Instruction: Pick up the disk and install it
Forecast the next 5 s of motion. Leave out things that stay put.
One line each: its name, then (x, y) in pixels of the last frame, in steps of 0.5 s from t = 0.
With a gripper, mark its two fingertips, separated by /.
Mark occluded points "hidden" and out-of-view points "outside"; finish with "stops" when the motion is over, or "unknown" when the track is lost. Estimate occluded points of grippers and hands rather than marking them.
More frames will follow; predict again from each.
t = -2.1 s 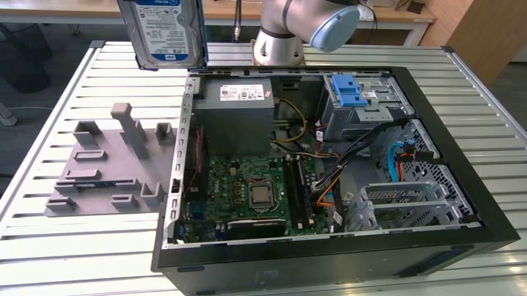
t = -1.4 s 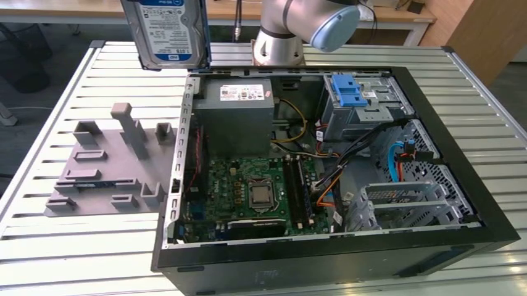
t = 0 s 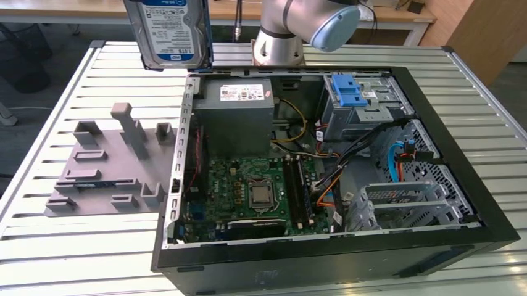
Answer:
hard disk in blue caddy: (168, 24) (171, 24) (174, 25) (177, 25) (181, 25) (183, 25) (187, 25) (189, 25) (192, 25) (195, 25) (197, 25)
gripper: outside/(143, 4) outside/(145, 4) outside/(149, 4) outside/(153, 4) outside/(156, 4) outside/(159, 4) outside/(162, 4) outside/(166, 4) outside/(169, 4) outside/(172, 4) outside/(175, 5)

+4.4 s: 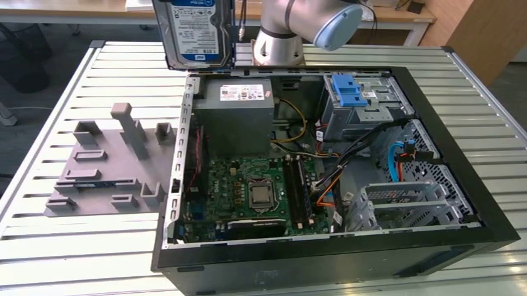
hard disk in blue caddy: (194, 25) (197, 25) (199, 25) (201, 25) (203, 25) (204, 25) (207, 26) (210, 26) (215, 26) (218, 27) (220, 28)
gripper: outside/(171, 4) outside/(175, 4) outside/(177, 5) outside/(178, 5) outside/(180, 5) outside/(181, 5) outside/(183, 6) outside/(188, 6) outside/(192, 6) outside/(197, 7) outside/(198, 8)

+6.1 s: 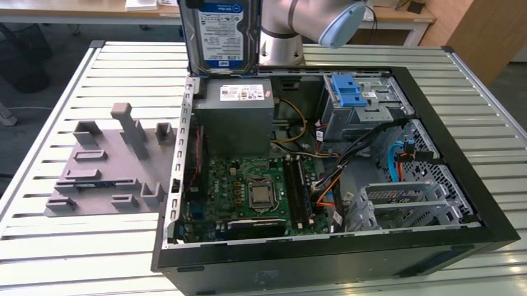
hard disk in blue caddy: (222, 30) (224, 31) (225, 32) (226, 34) (232, 35) (237, 36) (243, 38) (248, 39) (251, 41) (254, 42) (256, 44)
gripper: (201, 1)/(199, 10) (201, 2)/(200, 11) (204, 3)/(202, 13) (205, 5)/(203, 15) (205, 8)/(204, 17) (210, 9)/(209, 18) (221, 9)/(220, 19) (229, 9)/(229, 19) (231, 11)/(231, 21) (232, 13)/(232, 23) (233, 16)/(233, 26)

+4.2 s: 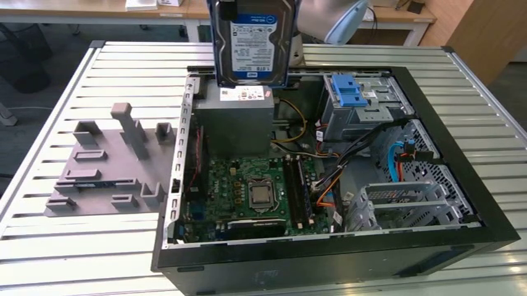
hard disk in blue caddy: (253, 41) (255, 43) (256, 45) (259, 47) (266, 49) (273, 50) (279, 51) (280, 54) (281, 56) (283, 58) (286, 59)
gripper: (232, 11)/(232, 22) (232, 14)/(232, 24) (234, 17)/(234, 27) (236, 18)/(237, 29) (245, 19)/(246, 30) (253, 20)/(254, 31) (256, 22)/(257, 33) (257, 25)/(258, 36) (257, 28)/(259, 39) (258, 30)/(260, 42) (261, 31)/(263, 43)

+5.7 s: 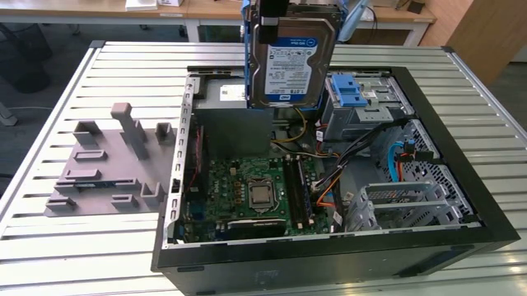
hard disk in blue caddy: (291, 60) (291, 60) (291, 60) (291, 62) (294, 66) (296, 71) (299, 74) (303, 75) (306, 77) (309, 78) (311, 83)
gripper: (268, 32)/(269, 44) (268, 32)/(270, 44) (268, 32)/(270, 44) (268, 34)/(270, 46) (269, 38)/(271, 50) (270, 44)/(273, 57) (279, 44)/(281, 57) (283, 44)/(286, 57) (284, 46)/(287, 59) (285, 49)/(288, 63) (286, 53)/(289, 67)

